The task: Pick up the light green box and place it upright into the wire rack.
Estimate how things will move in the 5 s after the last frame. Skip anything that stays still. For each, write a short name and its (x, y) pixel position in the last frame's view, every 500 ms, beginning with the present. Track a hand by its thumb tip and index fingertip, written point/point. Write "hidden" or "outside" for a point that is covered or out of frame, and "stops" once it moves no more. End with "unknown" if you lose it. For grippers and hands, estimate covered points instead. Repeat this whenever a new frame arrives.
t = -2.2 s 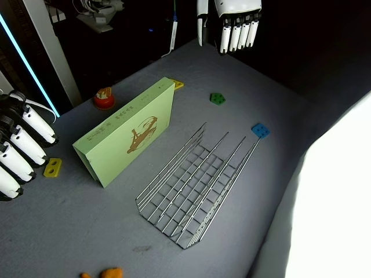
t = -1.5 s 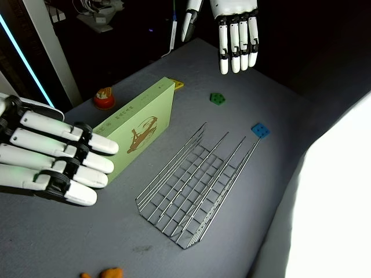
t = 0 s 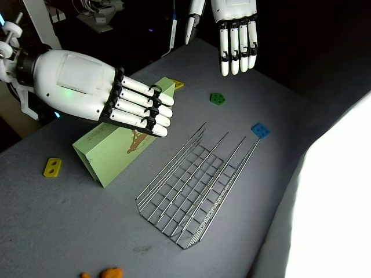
light green box: (128, 131) (128, 131) (128, 131) (128, 131) (126, 131) (125, 123) (128, 108) (147, 114) (159, 125) (166, 129) (171, 132)
left robot hand: (120, 83)/(173, 103) (122, 91)/(176, 111) (125, 98)/(178, 120) (126, 102)/(180, 123) (123, 107)/(161, 120) (120, 98)/(150, 107) (119, 76)/(154, 88) (137, 75)/(175, 89) (152, 88)/(190, 102) (161, 97)/(197, 110) (167, 103)/(202, 116)

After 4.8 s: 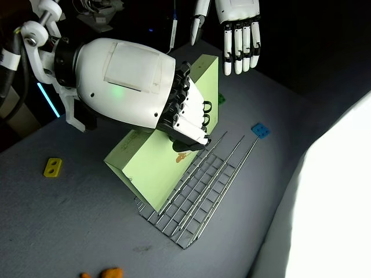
light green box: (168, 130) (175, 135) (176, 144) (176, 153) (176, 157) (176, 155) (176, 155) (176, 155) (177, 154) (177, 153) (186, 157)
left robot hand: (164, 100)/(199, 113) (172, 108)/(205, 120) (172, 119)/(204, 131) (173, 130)/(202, 142) (173, 136)/(201, 148) (173, 135)/(200, 147) (173, 135)/(200, 147) (173, 135)/(200, 146) (174, 134)/(201, 146) (174, 134)/(201, 145) (187, 108)/(236, 146)

